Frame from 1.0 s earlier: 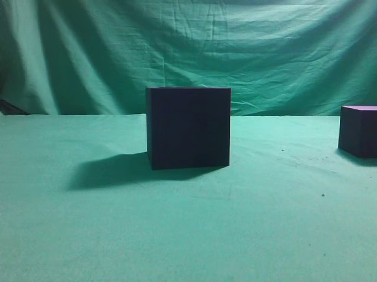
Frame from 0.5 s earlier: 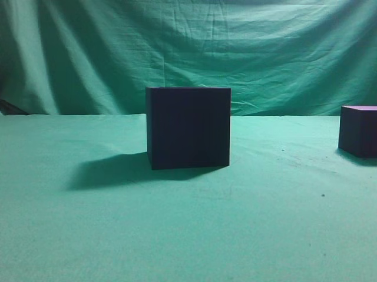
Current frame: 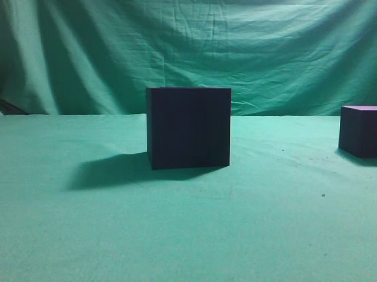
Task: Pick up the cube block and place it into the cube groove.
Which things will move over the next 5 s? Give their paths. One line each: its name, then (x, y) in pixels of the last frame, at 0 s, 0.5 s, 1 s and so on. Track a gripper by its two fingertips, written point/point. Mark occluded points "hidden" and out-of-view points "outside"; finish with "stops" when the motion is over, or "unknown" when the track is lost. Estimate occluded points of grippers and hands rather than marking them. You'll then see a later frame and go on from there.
small purple cube: (366, 131) (366, 131) (366, 131) (366, 131) (366, 131) (366, 131) (359, 117) (295, 68) (192, 44) (186, 62) (197, 67)
robot gripper: outside outside outside outside (372, 69)/(376, 72) (346, 107)/(376, 108) (338, 108)/(376, 108) (271, 58)/(322, 61) (165, 31)/(221, 37) (158, 50)/(213, 54) (168, 58)/(223, 61)

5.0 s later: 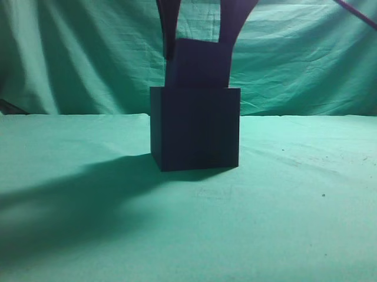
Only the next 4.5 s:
small purple cube: (198, 67) (199, 88) hidden hidden hidden hidden hidden hidden hidden hidden
robot gripper: (168, 59)/(224, 61) (168, 77)/(225, 78) outside outside outside outside outside outside outside outside

